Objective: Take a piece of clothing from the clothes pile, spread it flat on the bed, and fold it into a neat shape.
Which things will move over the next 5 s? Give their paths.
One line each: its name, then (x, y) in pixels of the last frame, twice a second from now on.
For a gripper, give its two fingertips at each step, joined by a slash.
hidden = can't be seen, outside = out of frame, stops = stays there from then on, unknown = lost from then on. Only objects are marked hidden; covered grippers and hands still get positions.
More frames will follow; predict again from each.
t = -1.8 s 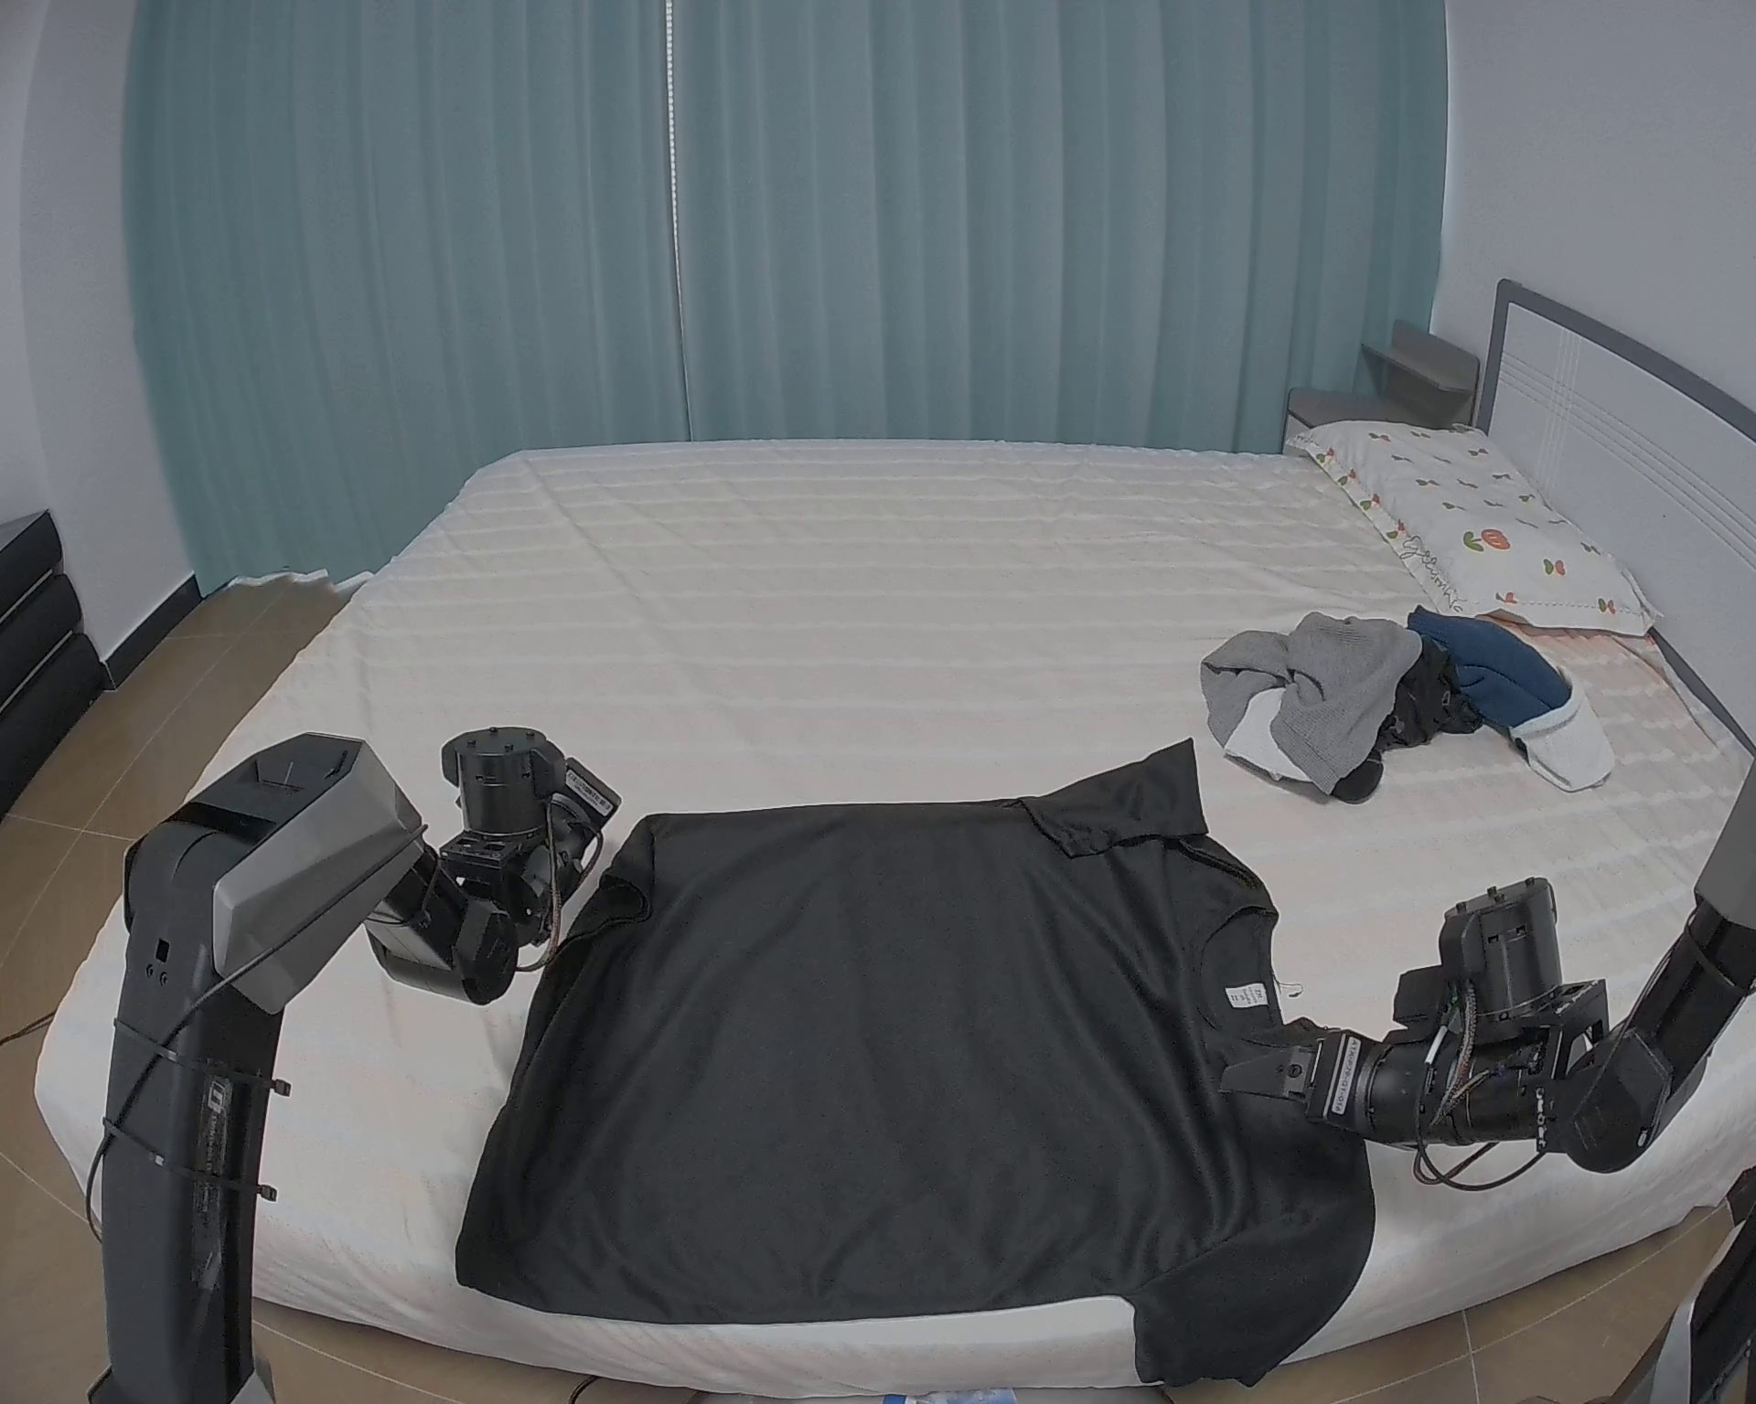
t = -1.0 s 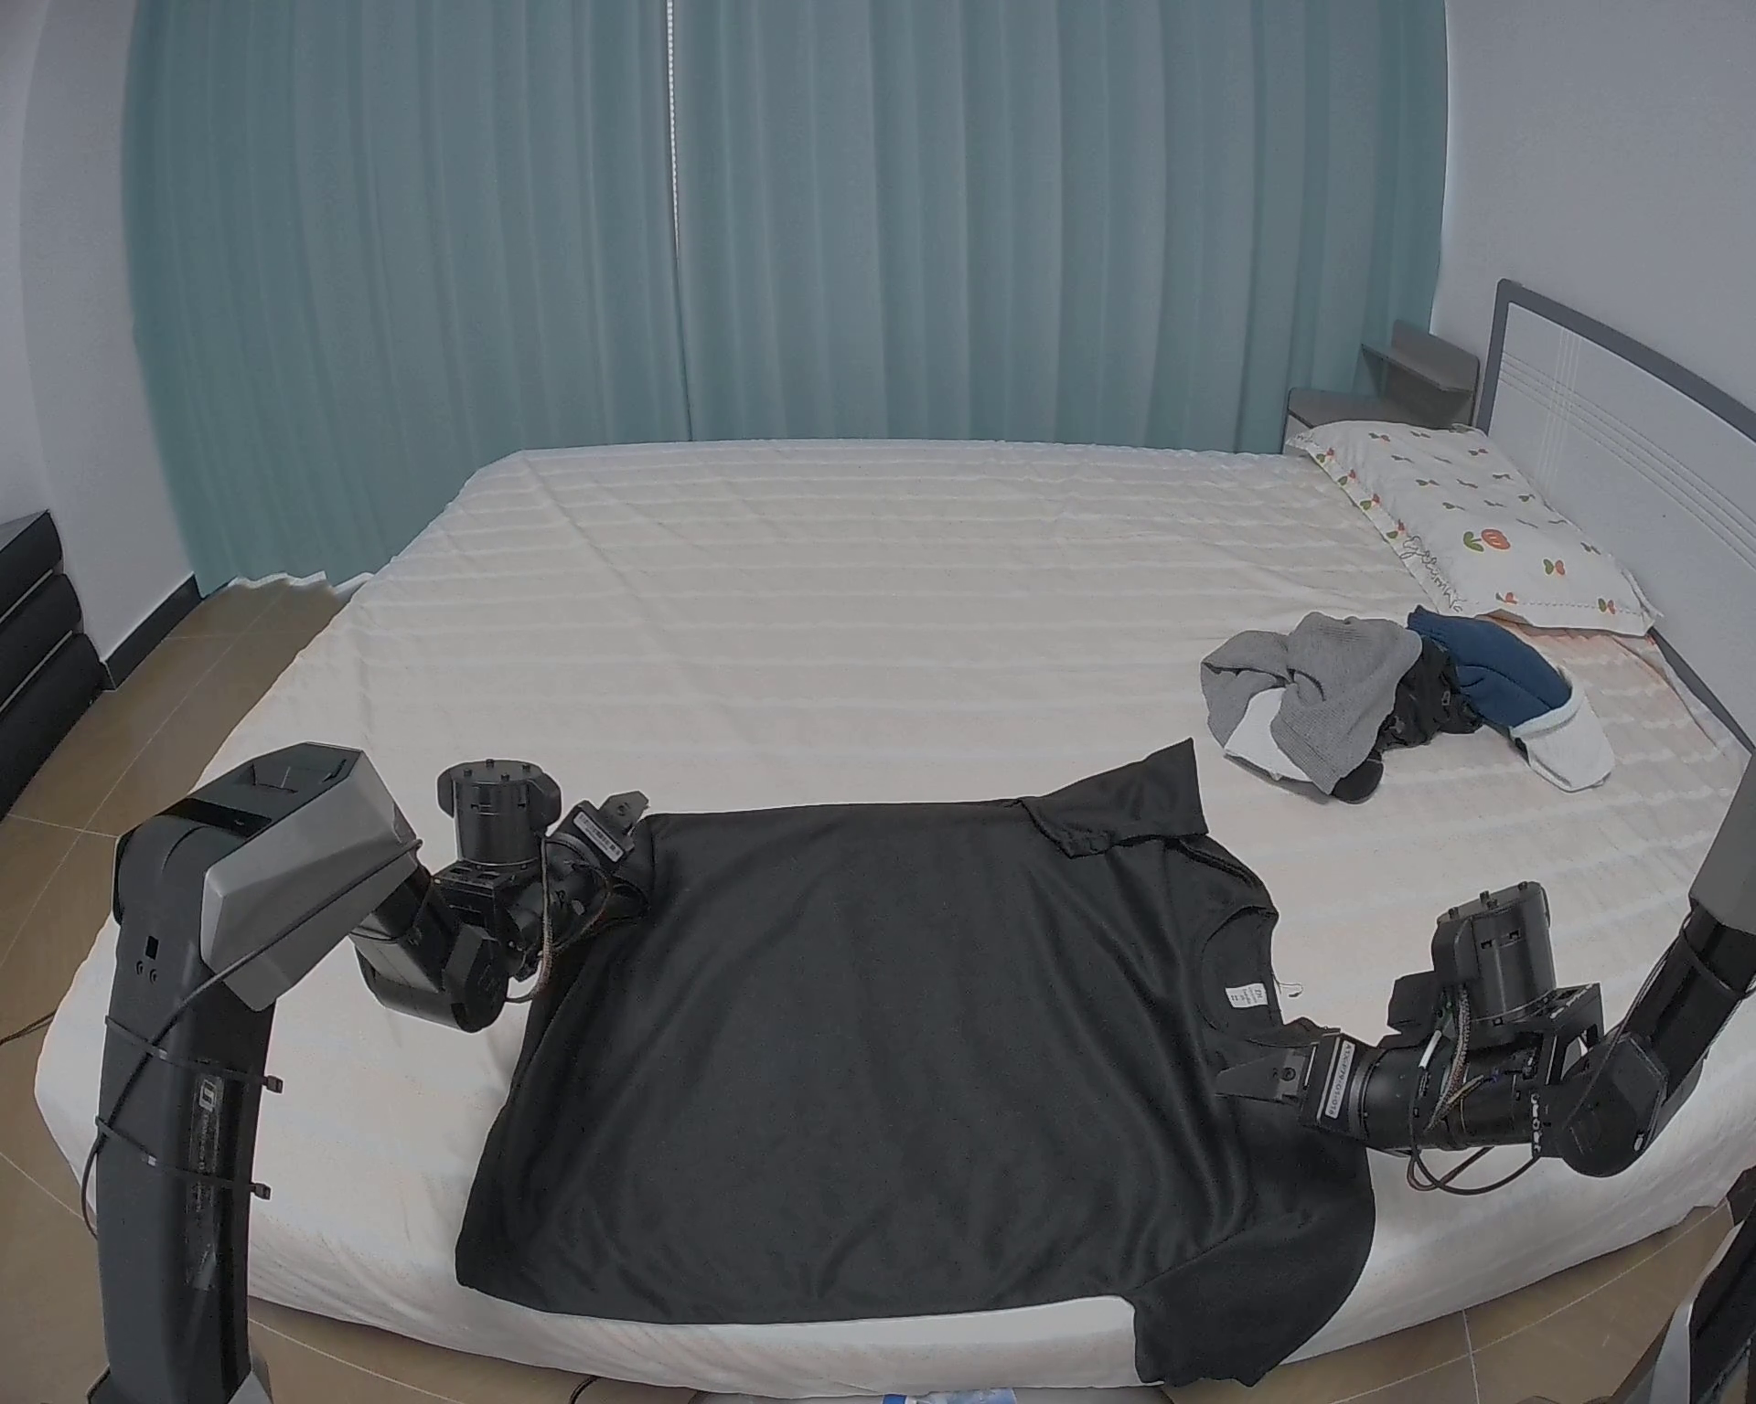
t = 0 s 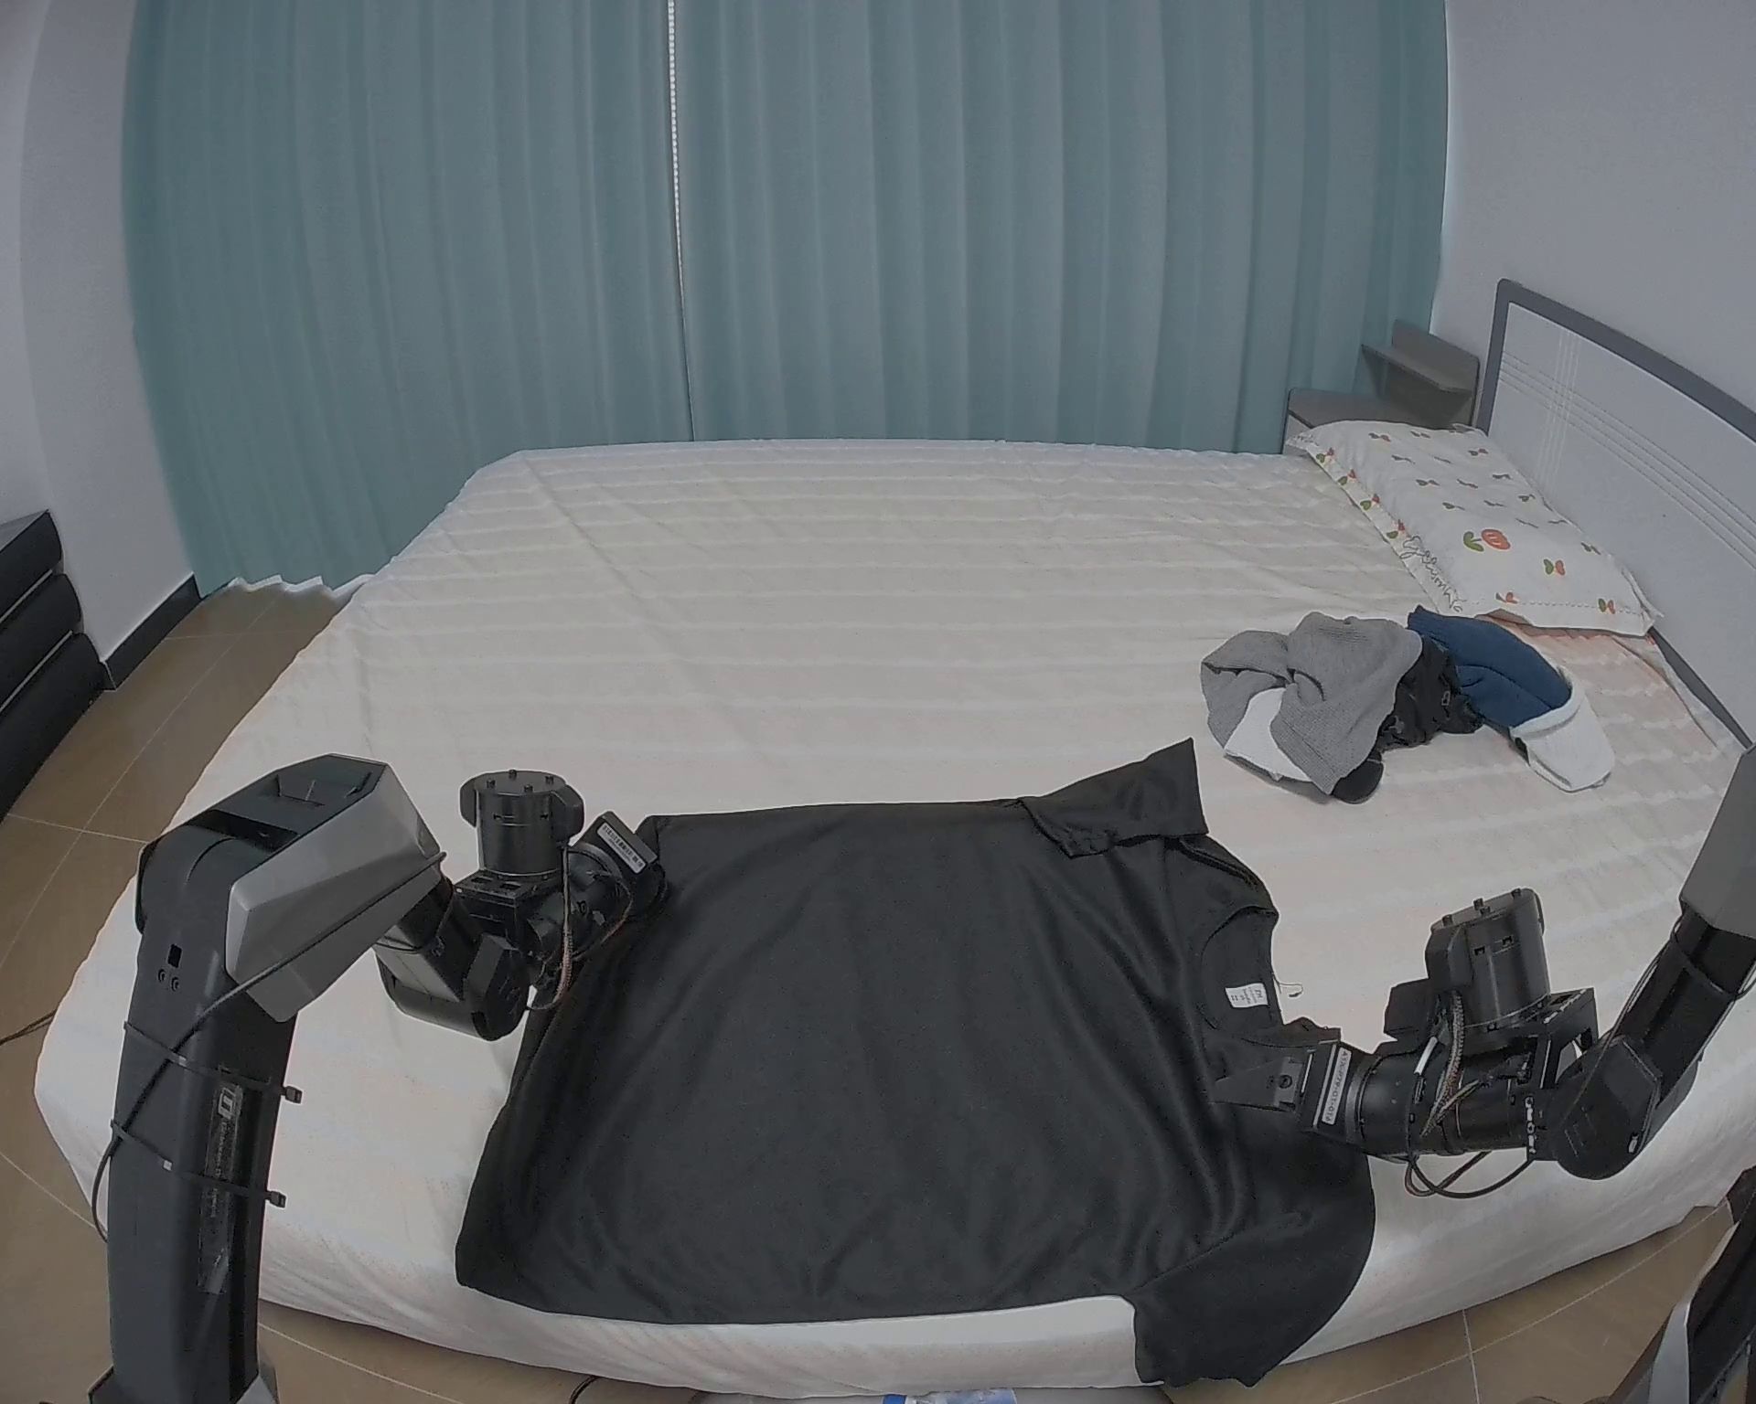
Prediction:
robot's left gripper: (628, 852)/(632, 848) (579, 808)/(582, 804) (536, 787)/(539, 783) (533, 796)/(542, 782) (495, 832)/(538, 744) (509, 867)/(549, 776) stops
robot's right gripper: (1221, 1078)/(1317, 1113) (1221, 1080)/(1316, 1115) (1221, 1082)/(1317, 1117) (1222, 1081)/(1317, 1116) (1246, 988)/(1334, 1033) (1219, 861)/(1305, 910) (1207, 856)/(1296, 880) (1227, 853)/(1258, 862) (1262, 813)/(1267, 815) (1263, 790)/(1267, 792) (1250, 798)/(1273, 809)

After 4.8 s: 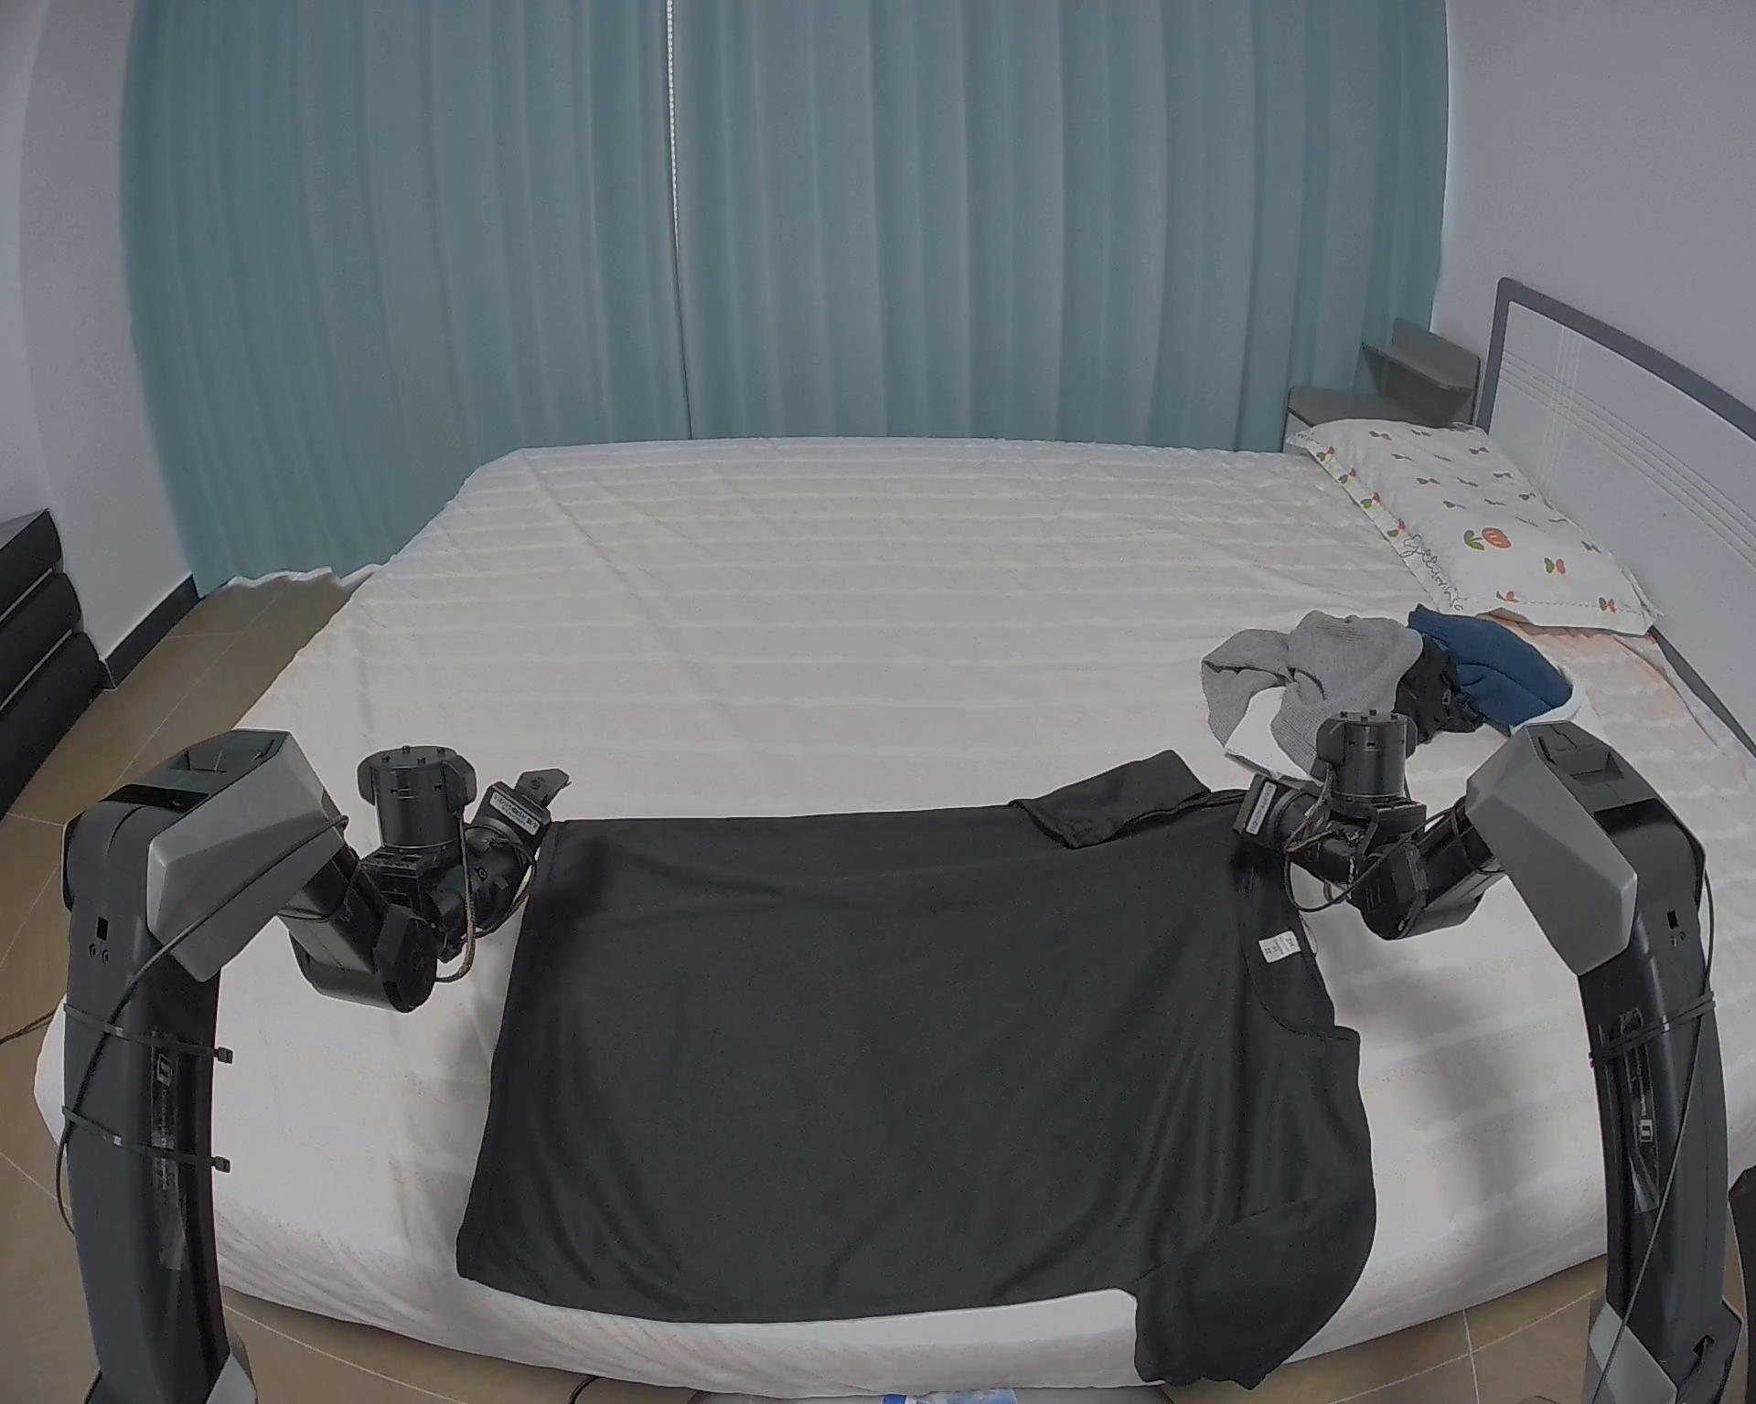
robot's left gripper: (517, 871)/(561, 782) (517, 872)/(561, 782) (517, 873)/(561, 783) (516, 873)/(561, 784) (516, 873)/(561, 784) (517, 872)/(562, 783) (519, 873)/(566, 785) (520, 877)/(569, 791) (521, 879)/(570, 792) (521, 883)/(570, 796) (472, 878)/(517, 786)
robot's right gripper: (1261, 795)/(1265, 796) (1224, 760)/(1307, 796) (1151, 745)/(1237, 792) (1089, 767)/(1168, 829) (1081, 753)/(1150, 821) (1091, 607)/(1146, 679) (1078, 699)/(1136, 764) (1100, 621)/(1156, 685) (1116, 711)/(1183, 762) (1148, 688)/(1217, 745) (1204, 775)/(1278, 835)

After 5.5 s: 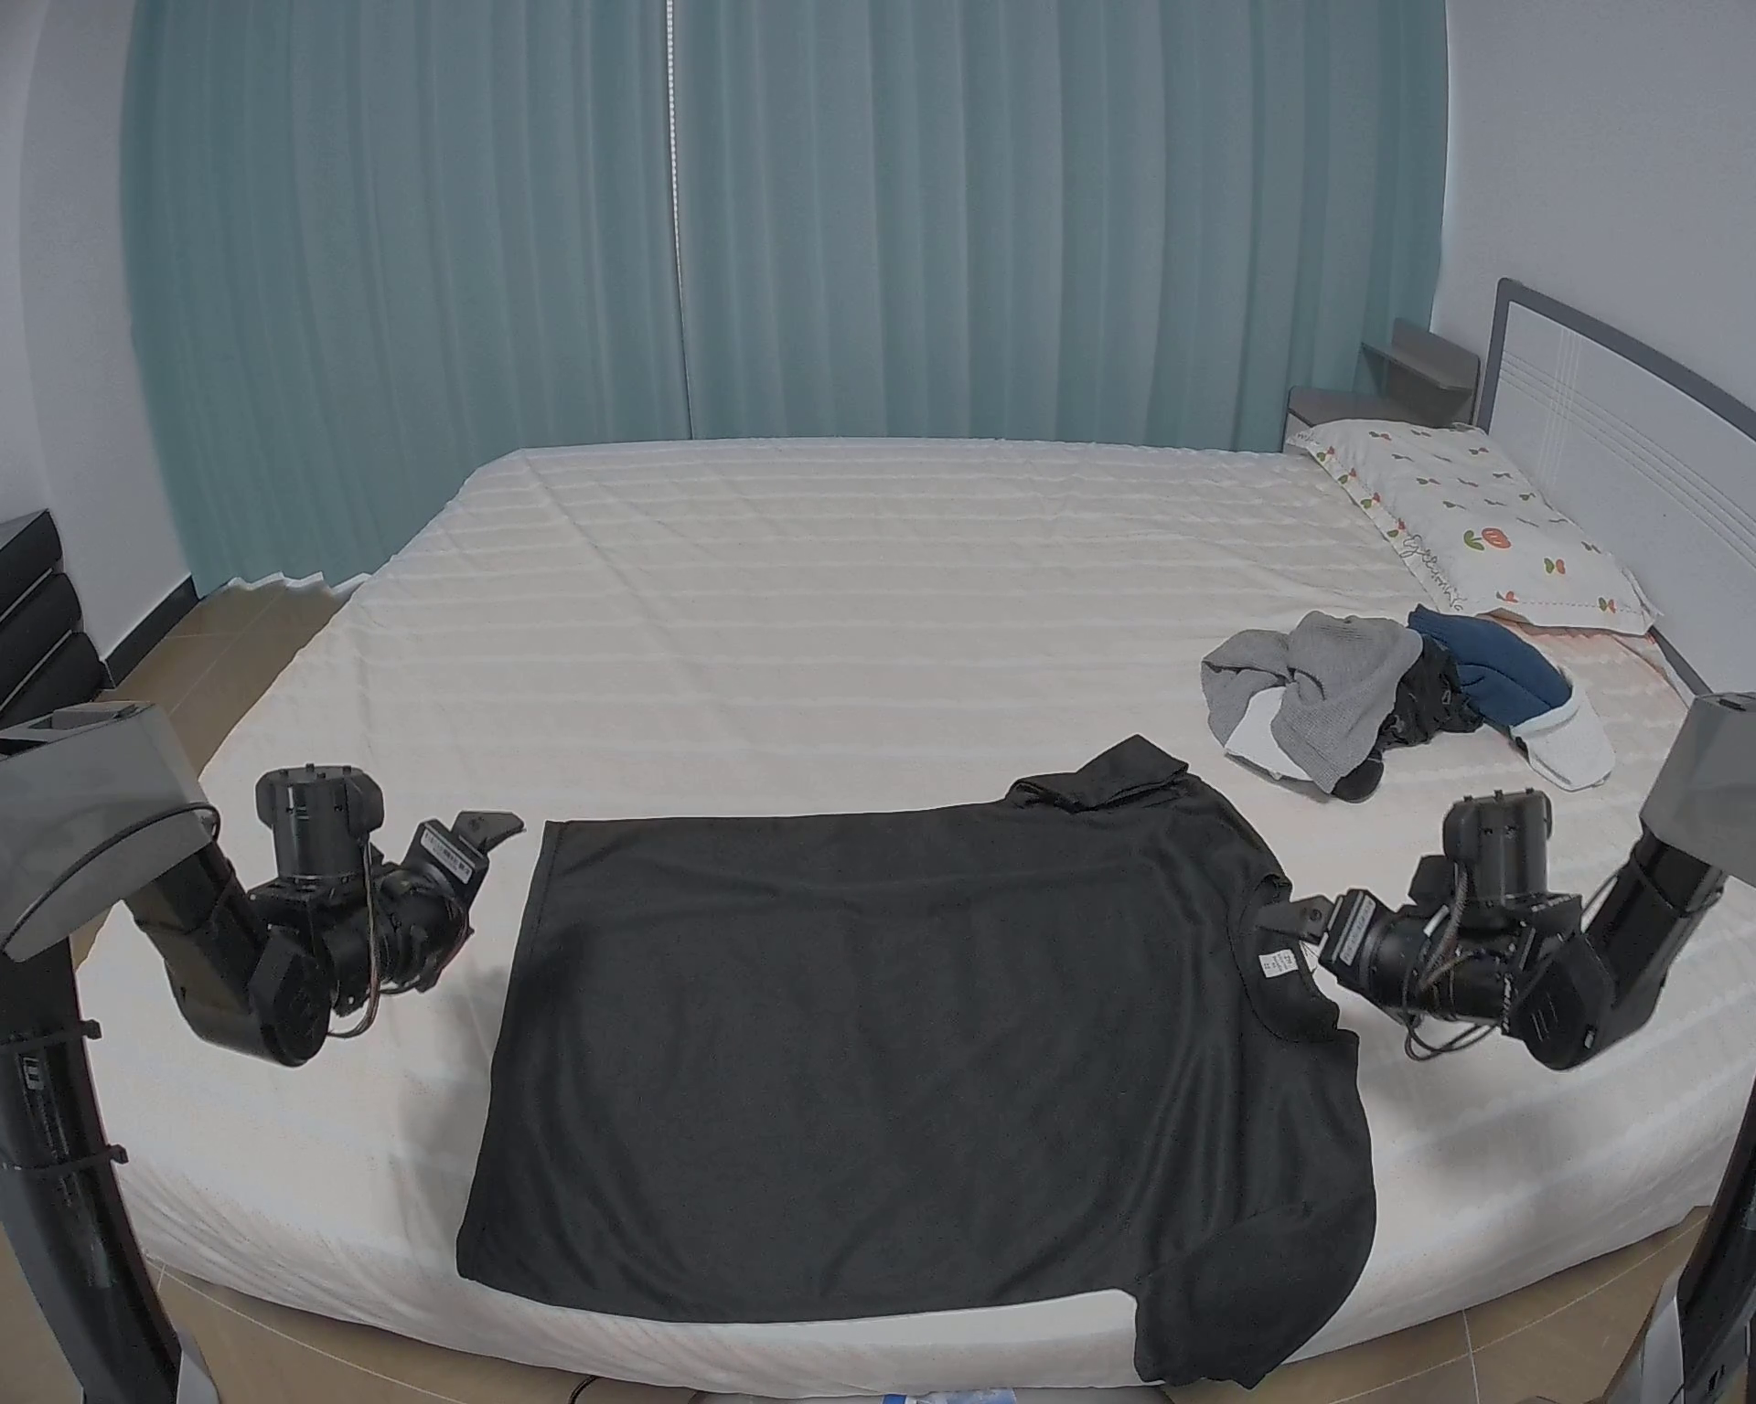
black T-shirt: (916, 1053) (916, 1011) (916, 964) stops
robot's left gripper: (469, 937)/(519, 837) (472, 1161)/(536, 1064) (475, 1157)/(538, 1062) (483, 1165)/(559, 1089) (486, 1150)/(564, 1075) (503, 1139)/(570, 1076) (516, 1127)/(521, 1122) stops
robot's right gripper: (1270, 915)/(1347, 972) (1317, 1026)/(1390, 1071) (1308, 1071)/(1381, 1108) (1303, 1079)/(1376, 1115) (1304, 1064)/(1376, 1100) (1300, 1068)/(1373, 1104) (1299, 1075)/(1371, 1111) (1284, 1081)/(1358, 1112) (1273, 1082)/(1346, 1112) (1282, 1054)/(1351, 1086) (1334, 1092)/(1338, 1094)

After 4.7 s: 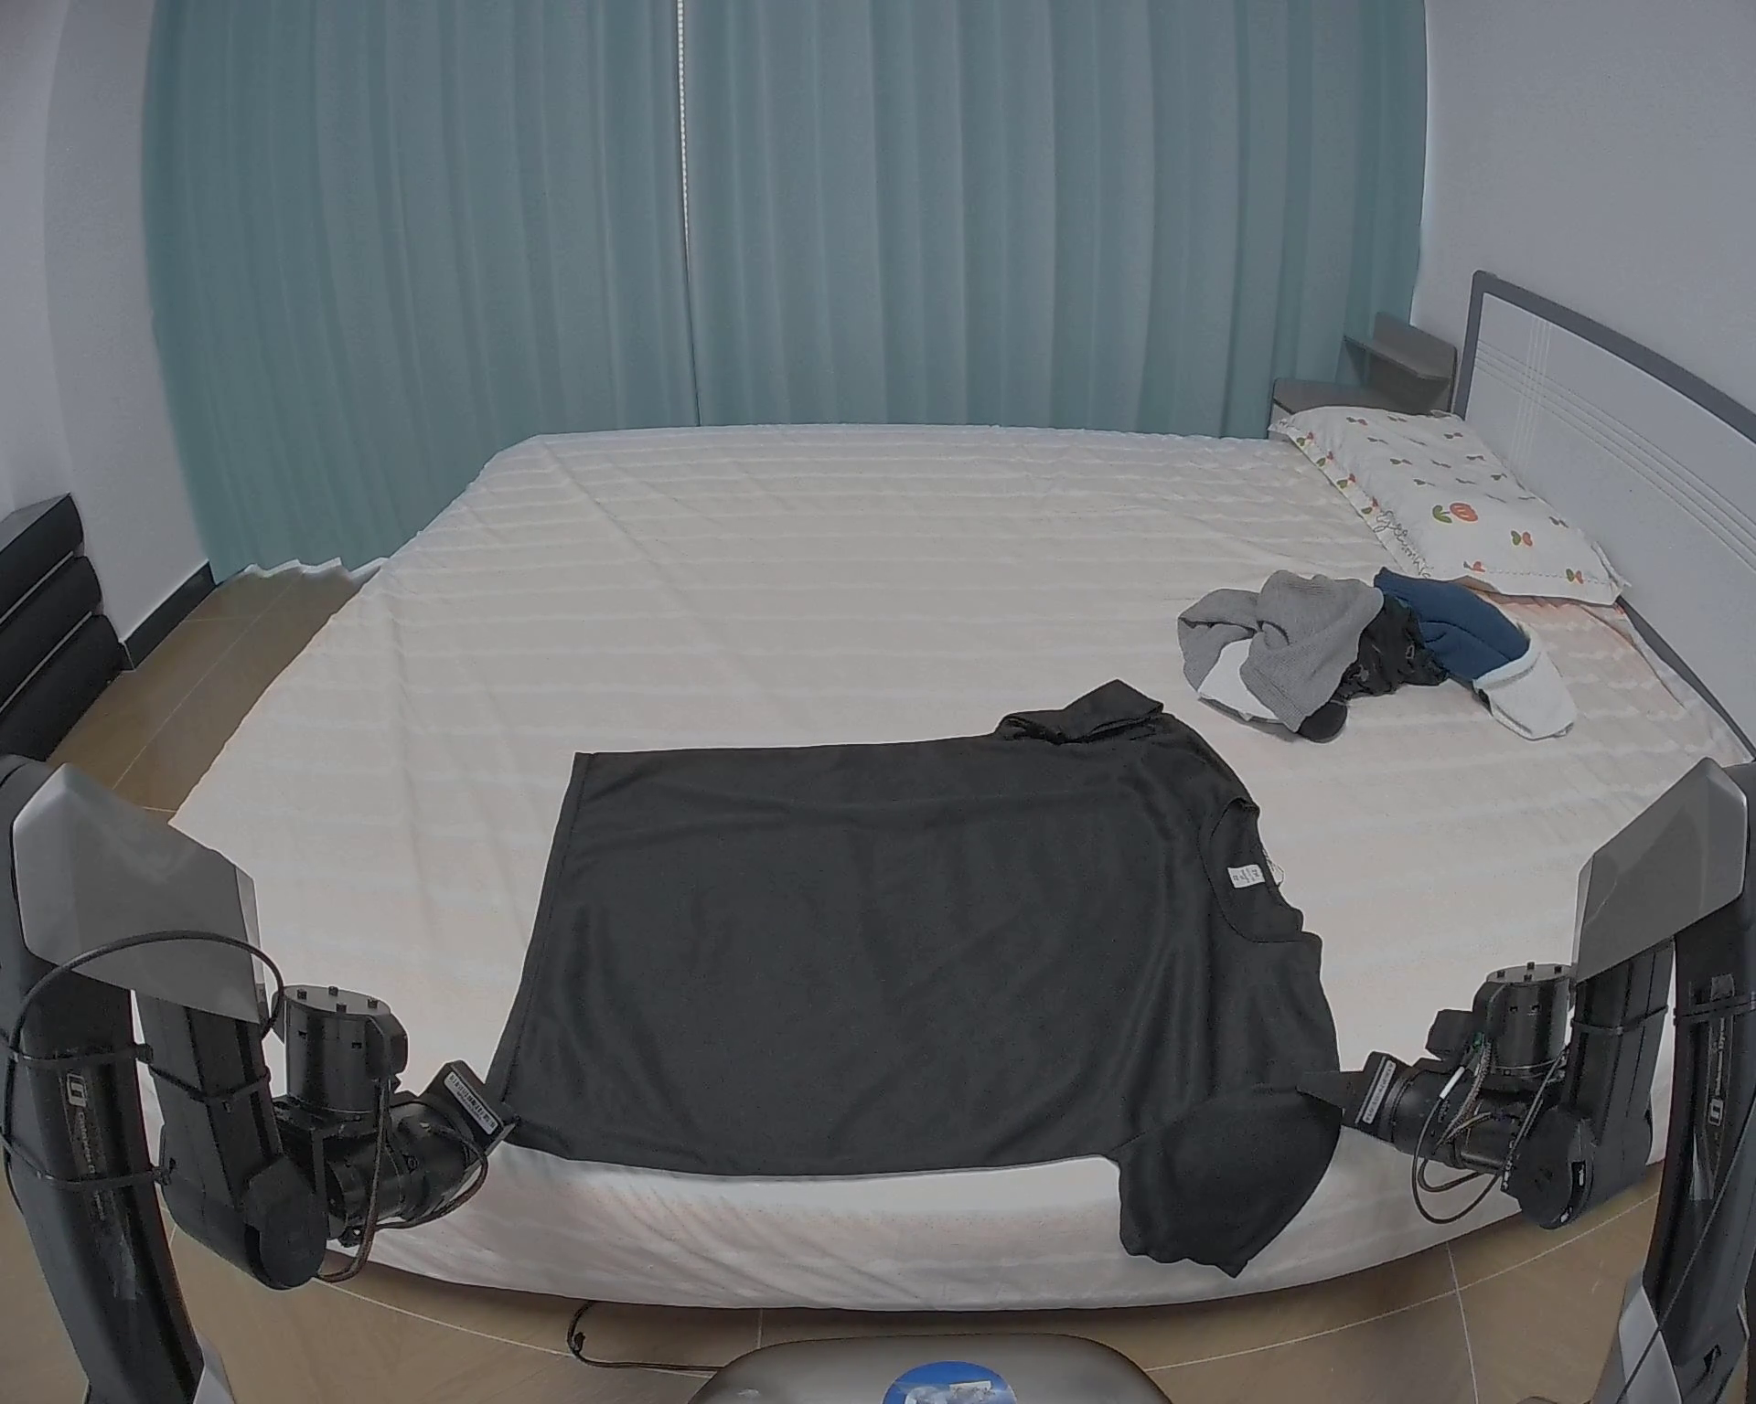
black T-shirt: (914, 957) (918, 955) (921, 944) (920, 935) (919, 932) (919, 932) (921, 933) (925, 939) (927, 950) (929, 961) (932, 988)
robot's left gripper: (505, 1120)/(509, 1114) (504, 1120)/(509, 1114) (504, 1102)/(508, 1096) (504, 1094)/(508, 1088) (504, 1097)/(508, 1091) (504, 1099)/(509, 1093) (505, 1100)/(510, 1094) (502, 1101)/(507, 1095) (483, 1109)/(488, 1104) (472, 1138)/(479, 1135) (467, 1172)/(474, 1169)
robot's right gripper: (1311, 1072)/(1338, 1086) (1337, 1092)/(1341, 1094) (1338, 1016)/(1342, 1018) (1311, 948)/(1330, 959) (1310, 981)/(1367, 1018) (1280, 1019)/(1346, 1035) (1299, 1031)/(1303, 1032) (1342, 1048)/(1345, 1049) (1367, 1098)/(1371, 1099) (1371, 1120)/(1375, 1121) (1391, 1161)/(1395, 1161)

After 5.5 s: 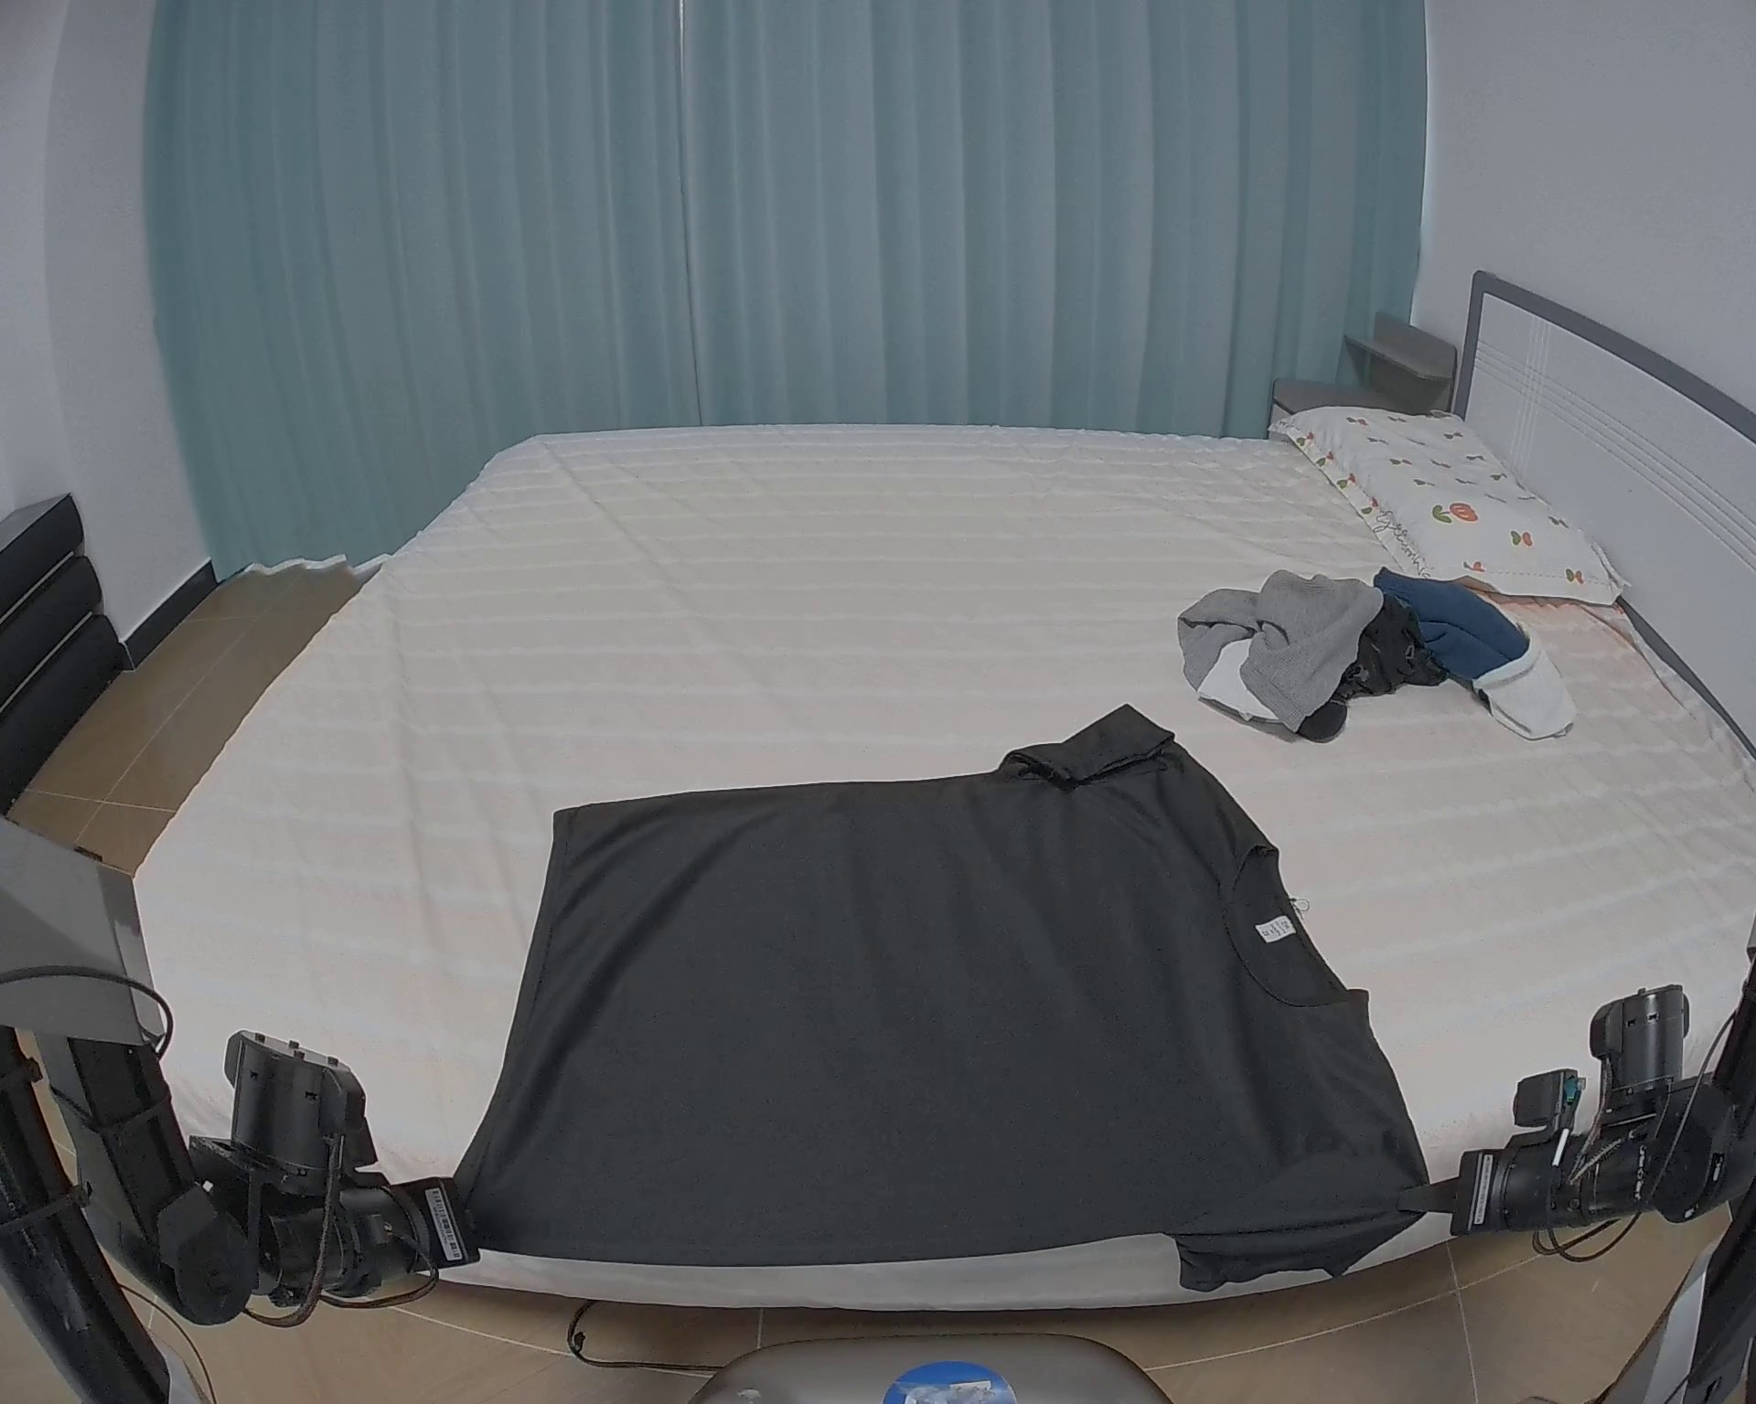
black T-shirt: (936, 1026) (936, 1050) (936, 1011) (934, 979) stops
robot's left gripper: (456, 1225)/(463, 1224) (442, 1245)/(450, 1244) (453, 1122)/(460, 1118) (440, 1067)/(447, 1063) (446, 1013)/(453, 1009) (434, 1027)/(440, 1023) (452, 1018)/(459, 1014) (467, 1002)/(474, 998) (456, 1006)/(462, 1001) (472, 1002)/(478, 998) (498, 995)/(504, 990)
robot's right gripper: (1409, 1190)/(1414, 1190) (1423, 1196)/(1427, 1196) (1431, 1096)/(1435, 1095) (1430, 1023)/(1434, 1022) (1416, 980)/(1420, 980) (1414, 1011)/(1418, 1011) (1408, 975)/(1412, 975) (1391, 957)/(1395, 957) (1393, 960)/(1398, 959) (1384, 940)/(1388, 940) (1355, 938)/(1359, 939)

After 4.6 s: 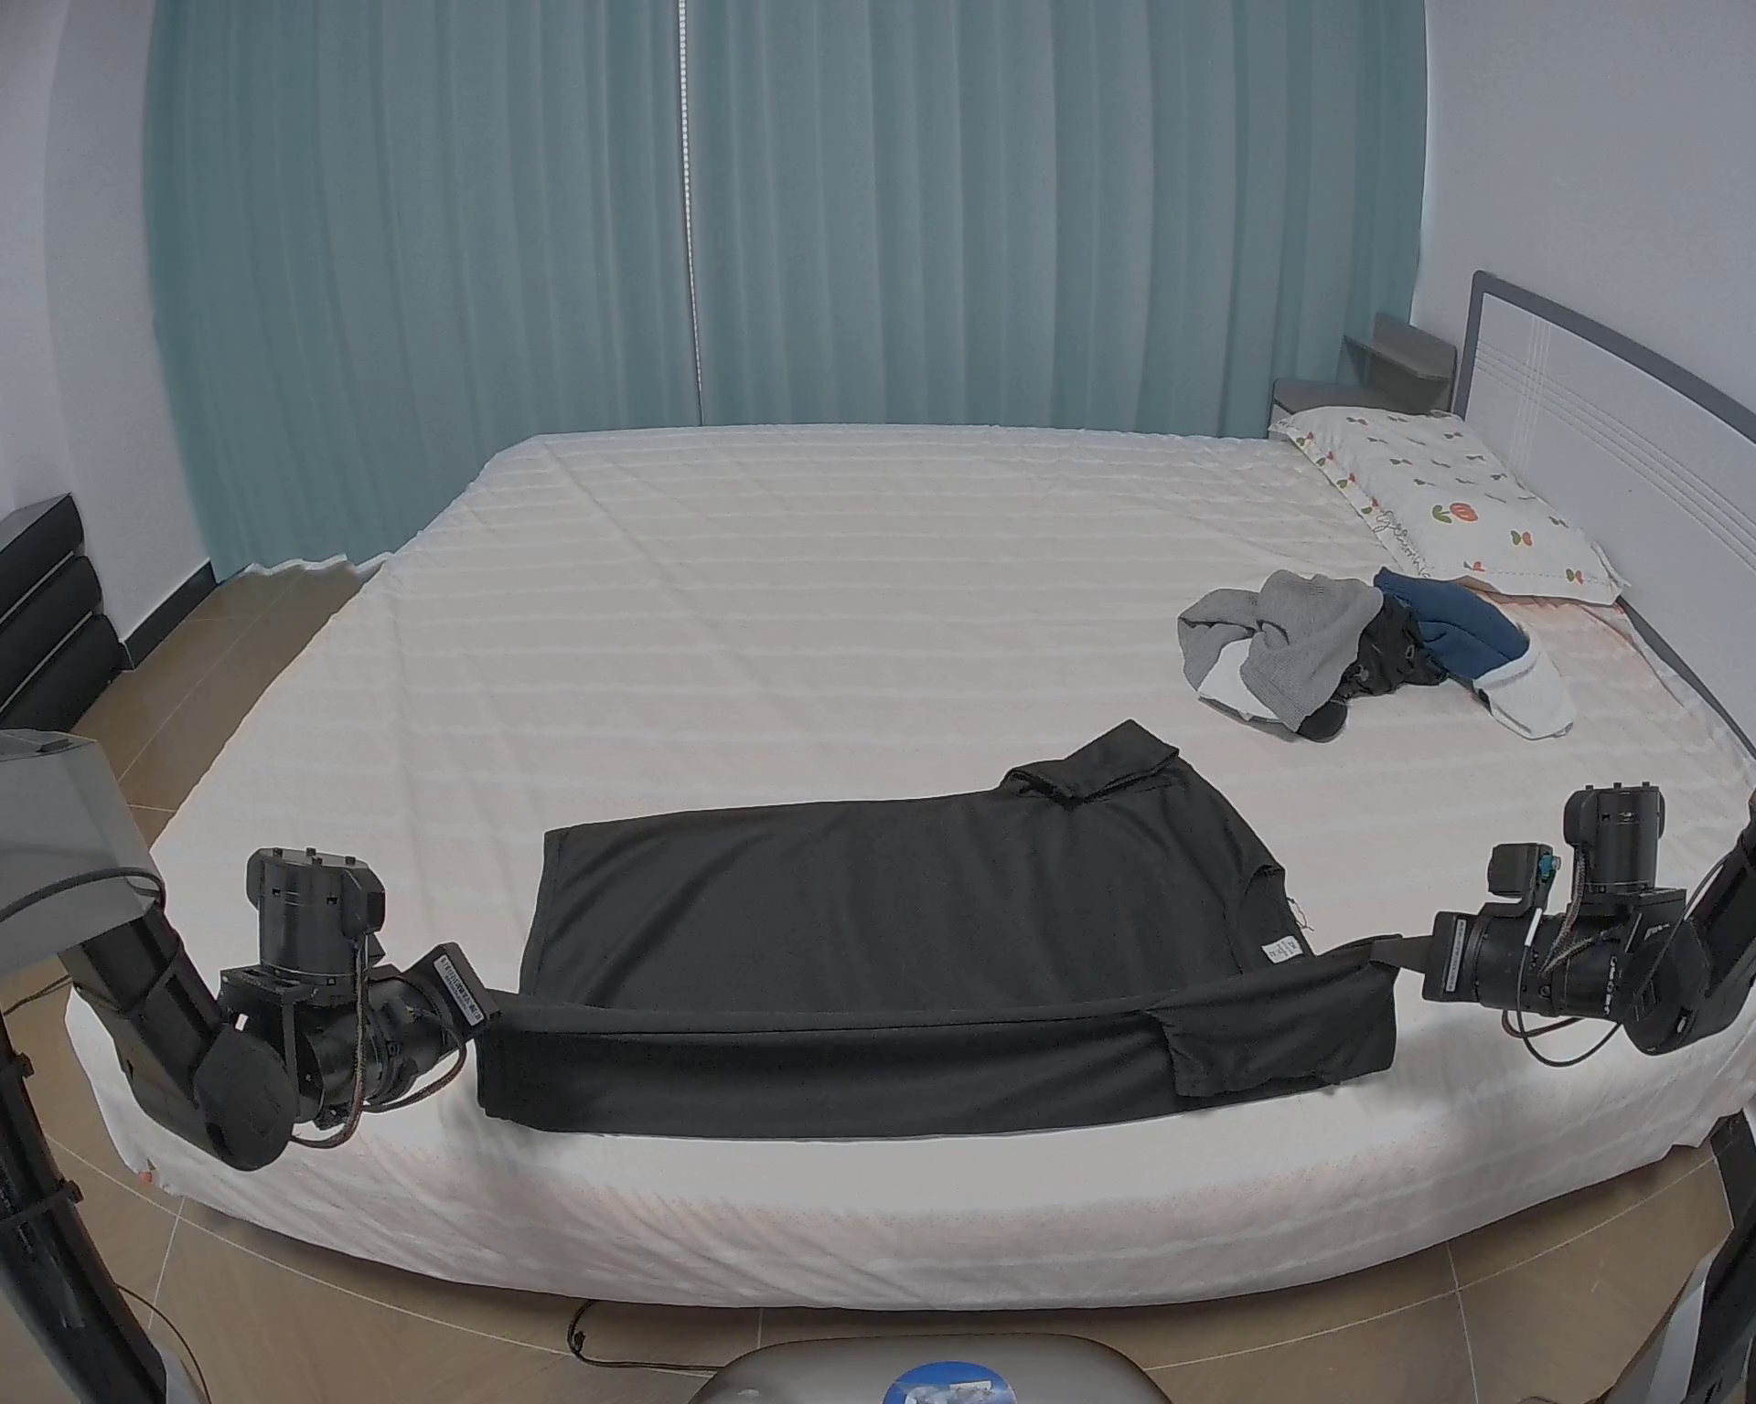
black T-shirt: (930, 968) (929, 968) (928, 968) (927, 968) (930, 968) (905, 973) (893, 989) (894, 1010) stops
robot's left gripper: (477, 1004)/(483, 999) (502, 995)/(508, 990) (514, 1007)/(521, 1001) (474, 1039)/(556, 965) (453, 1038)/(526, 950) (458, 1037)/(532, 948) (456, 1031)/(530, 941) (537, 1105)/(631, 1029) (550, 1123)/(645, 1051) (532, 1076)/(619, 998) (484, 1007)/(556, 920)
robot's right gripper: (1380, 936)/(1384, 936) (1349, 935)/(1353, 935) (1324, 952)/(1333, 955) (1296, 922)/(1361, 963) (1332, 896)/(1375, 976) (1320, 905)/(1365, 985) (1310, 915)/(1357, 994) stops

